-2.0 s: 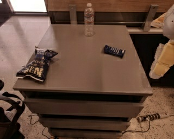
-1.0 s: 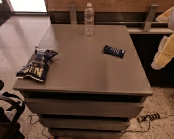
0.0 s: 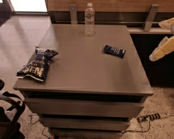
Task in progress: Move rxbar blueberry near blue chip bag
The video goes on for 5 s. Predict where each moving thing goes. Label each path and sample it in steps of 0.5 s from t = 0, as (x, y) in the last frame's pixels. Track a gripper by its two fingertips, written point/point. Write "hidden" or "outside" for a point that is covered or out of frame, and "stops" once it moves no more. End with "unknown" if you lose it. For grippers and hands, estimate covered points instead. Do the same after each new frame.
white robot gripper with yellow fingers: (151, 59)/(159, 24) (144, 61)/(153, 31) (140, 61)/(148, 35) (137, 61)/(145, 36) (131, 61)/(139, 38) (125, 62)/(133, 39) (120, 62)/(128, 40) (118, 62)/(123, 43) (116, 62)/(119, 46) (116, 61)/(118, 47) (115, 59)/(117, 48)

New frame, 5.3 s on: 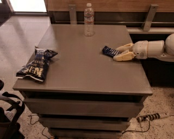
blue rxbar snack bar: (113, 53) (113, 53) (113, 53) (113, 53) (113, 53) (113, 53) (113, 53) (113, 53) (113, 53) (113, 51) (113, 45)
white robot gripper with yellow fingers: (114, 58)/(116, 49) (114, 58)/(116, 49) (114, 58)/(116, 49) (114, 58)/(116, 49) (114, 58)/(116, 49) (114, 58)/(116, 49) (114, 58)/(116, 49) (114, 58)/(116, 49) (114, 58)/(116, 49) (115, 56)/(116, 47) (115, 49)/(117, 41)

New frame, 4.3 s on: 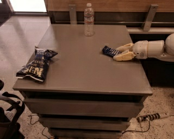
blue rxbar snack bar: (113, 53) (113, 47) (113, 41) (113, 38) (112, 39) (105, 45) (96, 51) (86, 56) (78, 58) (72, 60) (71, 61)
white robot gripper with yellow fingers: (114, 58)/(116, 49) (115, 52)/(117, 43) (115, 45)/(117, 36) (115, 42)/(117, 33) (114, 43)/(116, 34) (108, 50)/(109, 40) (99, 56)/(100, 46) (89, 60)/(90, 50) (81, 63)/(82, 52) (75, 65)/(76, 54) (73, 65)/(74, 55)

